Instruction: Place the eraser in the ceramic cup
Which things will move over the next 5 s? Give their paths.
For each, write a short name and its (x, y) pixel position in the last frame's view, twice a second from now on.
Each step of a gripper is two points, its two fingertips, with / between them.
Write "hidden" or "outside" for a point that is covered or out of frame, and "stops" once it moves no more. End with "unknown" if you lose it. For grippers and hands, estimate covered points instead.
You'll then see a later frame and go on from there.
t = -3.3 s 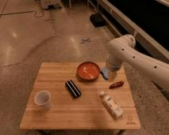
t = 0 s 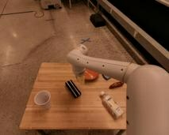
robot's right gripper: (79, 83)/(73, 73) (75, 84)/(68, 74) (75, 84)/(68, 74) (75, 83)/(67, 72) (75, 84)/(67, 74) (75, 85)/(67, 75) (75, 85)/(67, 75) (75, 86)/(67, 75) (75, 85)/(68, 75) (75, 84)/(69, 75) (76, 85)/(67, 75)

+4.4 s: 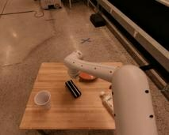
black striped eraser: (73, 89) (73, 89) (73, 89) (73, 89) (75, 89) (74, 88) (71, 88) (69, 88) (66, 88) (63, 88) (60, 87)
robot's right gripper: (74, 83)/(69, 76) (76, 85)/(67, 75) (75, 85)/(64, 77) (74, 86)/(61, 82) (77, 86)/(64, 84) (78, 87)/(66, 85) (74, 87)/(70, 86) (69, 85)/(68, 85) (62, 84)/(61, 84) (53, 82)/(52, 82) (50, 85)/(49, 85)

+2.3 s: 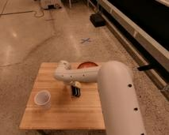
black striped eraser: (76, 88) (73, 88) (70, 88) (67, 88) (64, 88) (61, 87) (58, 87) (55, 87) (52, 87) (49, 87) (46, 87)
robot's right gripper: (78, 87)/(65, 84) (75, 87)/(69, 86) (71, 85)/(70, 85) (67, 85)/(66, 85) (57, 82)/(56, 82) (52, 84)/(51, 84) (46, 84)/(45, 84) (47, 87)/(40, 87) (48, 87)/(41, 88) (48, 87)/(41, 88) (49, 87)/(42, 88)

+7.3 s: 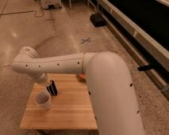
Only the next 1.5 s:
robot's right gripper: (49, 85)/(44, 86) (55, 84)/(42, 86) (57, 85)/(40, 88) (57, 83)/(38, 87)

